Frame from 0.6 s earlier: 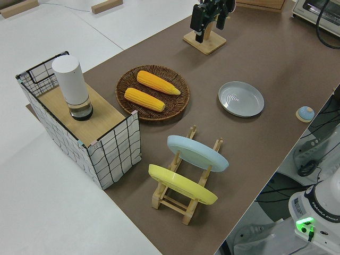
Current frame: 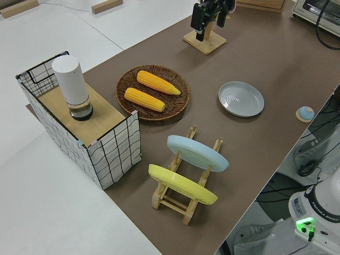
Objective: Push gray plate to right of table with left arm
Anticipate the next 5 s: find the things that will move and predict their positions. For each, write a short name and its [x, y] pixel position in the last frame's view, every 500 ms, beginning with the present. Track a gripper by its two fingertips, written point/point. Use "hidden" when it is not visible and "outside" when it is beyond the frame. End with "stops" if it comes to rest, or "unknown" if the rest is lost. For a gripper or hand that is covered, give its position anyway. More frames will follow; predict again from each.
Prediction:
black robot gripper: [200, 40]/[220, 27] [203, 43]/[223, 29] [205, 46]/[225, 32] [209, 52]/[228, 38] [216, 71]/[234, 58] [221, 88]/[237, 74] [224, 101]/[238, 87] [227, 113]/[240, 98] [228, 117]/[239, 103] [229, 115]/[237, 106] [231, 114]/[235, 109]

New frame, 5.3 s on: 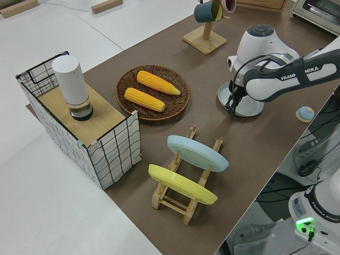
gray plate: [241, 99] [248, 88] [257, 77] [266, 67] [274, 58] [276, 56] stops
black robot gripper: [232, 113]/[234, 110] [241, 102]/[243, 98] [251, 91]/[253, 88] [261, 81]/[263, 78] [271, 71]/[272, 69] [273, 69]/[275, 67] [273, 70]/[278, 62] [269, 67]/[277, 55] [262, 60]/[270, 47] [247, 54]/[257, 40] [231, 51]/[244, 37]

